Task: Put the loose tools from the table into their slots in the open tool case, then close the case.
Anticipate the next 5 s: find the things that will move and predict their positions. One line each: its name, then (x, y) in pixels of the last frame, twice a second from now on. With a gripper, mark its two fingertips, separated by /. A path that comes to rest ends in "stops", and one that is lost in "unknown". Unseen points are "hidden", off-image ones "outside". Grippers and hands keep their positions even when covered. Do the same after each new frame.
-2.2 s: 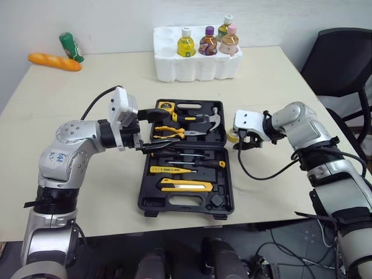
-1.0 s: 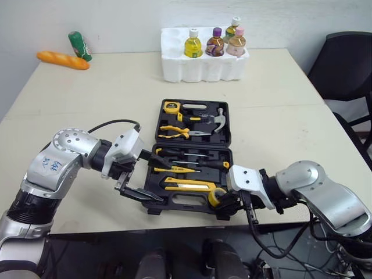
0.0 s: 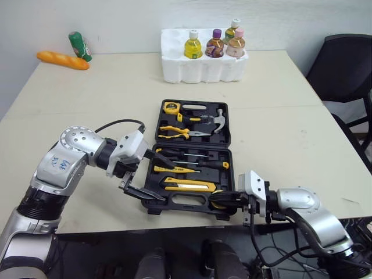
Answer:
yellow tape roll: (219, 199) (221, 201) (221, 200) (221, 200) (225, 201) (226, 202) (226, 202) (226, 202) (230, 200) (223, 189) (219, 186)
black plastic tool case: (191, 158) (192, 160) (191, 159) (190, 159) (193, 161) (194, 162) (194, 162) (194, 162) (197, 160) (197, 136) (192, 158)
left gripper: (176, 166)/(166, 199) (164, 157)/(159, 186) (144, 138)/(149, 152) (153, 142)/(154, 146) (150, 146)/(152, 150) (156, 136)/(157, 140) (162, 133)/(162, 136) (164, 134)/(164, 138) (166, 134)/(166, 138) (161, 115)/(163, 120) (139, 126)/(148, 150)
right gripper: (210, 196)/(211, 200) (218, 186)/(219, 190) (235, 152)/(235, 155) (233, 146)/(233, 149) (239, 147)/(238, 150) (226, 135)/(226, 139) (220, 131)/(220, 135) (218, 132)/(219, 136) (220, 132)/(221, 136) (232, 119)/(230, 124) (246, 127)/(241, 158)

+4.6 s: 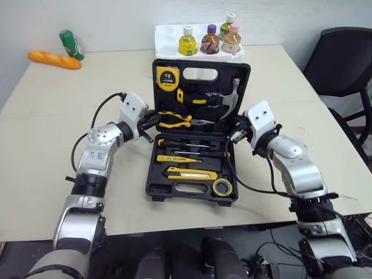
black plastic tool case: (196, 133) (191, 162) (199, 166) (200, 166) (207, 167) (217, 173) (221, 177) (221, 177) (217, 176) stops
left gripper: (160, 112)/(162, 117) (135, 128)/(145, 155) (109, 159)/(122, 175) (151, 132)/(156, 138) (170, 128)/(172, 131) (168, 149)/(169, 152) (199, 163)/(200, 166) (256, 167)/(256, 171) (258, 167)/(257, 171) (251, 172)/(250, 176) (233, 186)/(231, 190)
right gripper: (234, 117)/(232, 123) (248, 128)/(242, 163) (268, 203)/(262, 227) (243, 207)/(242, 217) (239, 203)/(239, 207) (255, 197)/(255, 201) (268, 195)/(268, 199) (278, 194)/(277, 198) (269, 188)/(268, 191) (257, 191)/(256, 194) (237, 206)/(237, 209)

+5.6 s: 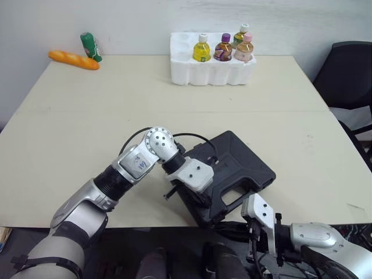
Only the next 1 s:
left gripper: (212, 203)/(209, 206) (213, 198)/(210, 202) (197, 171)/(192, 186)
right gripper: (214, 225)/(214, 228) (216, 219)/(216, 223) (249, 191)/(244, 206)

